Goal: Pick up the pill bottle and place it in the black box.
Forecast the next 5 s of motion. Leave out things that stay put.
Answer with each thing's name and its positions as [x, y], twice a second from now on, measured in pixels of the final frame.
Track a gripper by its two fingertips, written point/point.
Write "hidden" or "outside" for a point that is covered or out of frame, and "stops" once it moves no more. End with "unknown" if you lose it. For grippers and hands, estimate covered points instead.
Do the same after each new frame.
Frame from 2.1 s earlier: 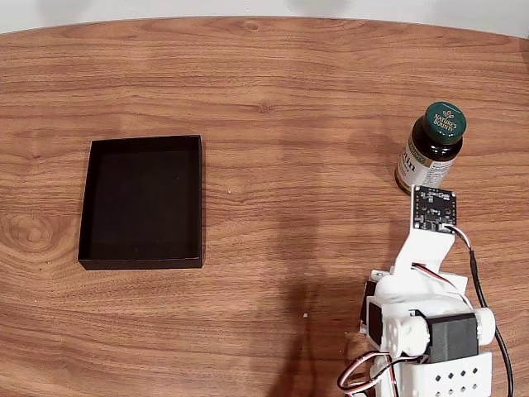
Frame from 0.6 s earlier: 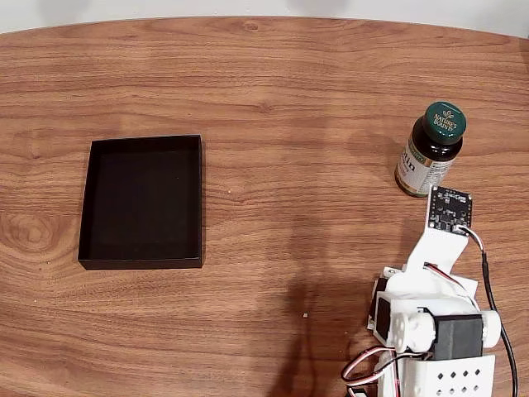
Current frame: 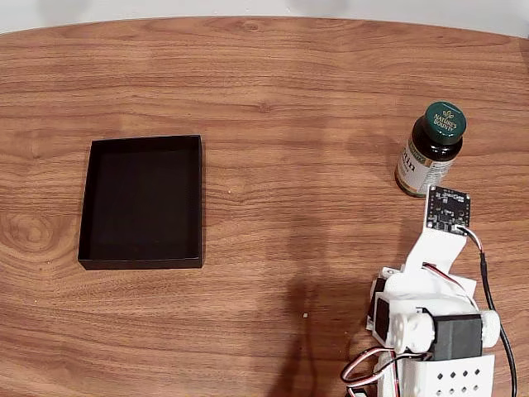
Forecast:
green-capped pill bottle: [431, 150] [431, 150] [431, 150] [431, 150] [431, 150] [431, 150] [429, 149] [415, 143] [387, 131] [359, 119] [297, 122]
gripper: [414, 195]/[414, 198] [414, 196]/[413, 201] [453, 160]/[447, 174] [486, 119]/[469, 151] [494, 110]/[476, 143] [498, 95]/[481, 125] [484, 78]/[468, 104] [476, 78]/[465, 100] [444, 67]/[438, 86] [402, 43]/[394, 62] [316, 40]/[305, 59]

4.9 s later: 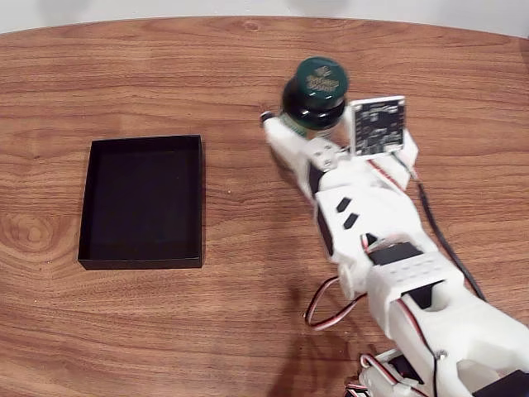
green-capped pill bottle: [311, 117] [241, 142] [211, 157] [184, 149] [161, 157] [157, 163] [154, 169] [153, 172] [160, 165] [163, 163] [164, 162]
gripper: [337, 36]/[326, 54] [266, 55]/[256, 74] [224, 67]/[218, 88] [195, 60]/[190, 81] [167, 77]/[164, 96] [155, 95]/[155, 112] [156, 103]/[156, 119] [168, 102]/[169, 122] [186, 102]/[187, 123] [222, 88]/[220, 109] [298, 94]/[293, 115]

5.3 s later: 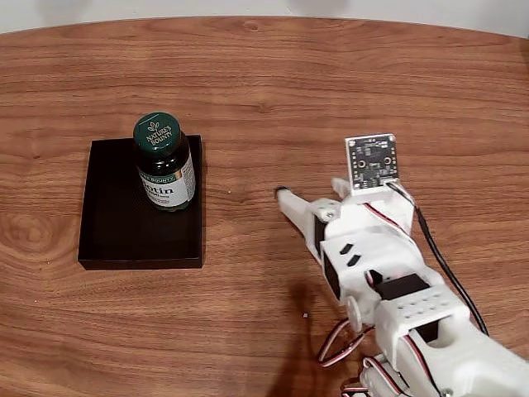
gripper: [340, 101]/[337, 122] [375, 132]/[374, 148] [402, 164]/[401, 171] [402, 193]/[402, 194] stops

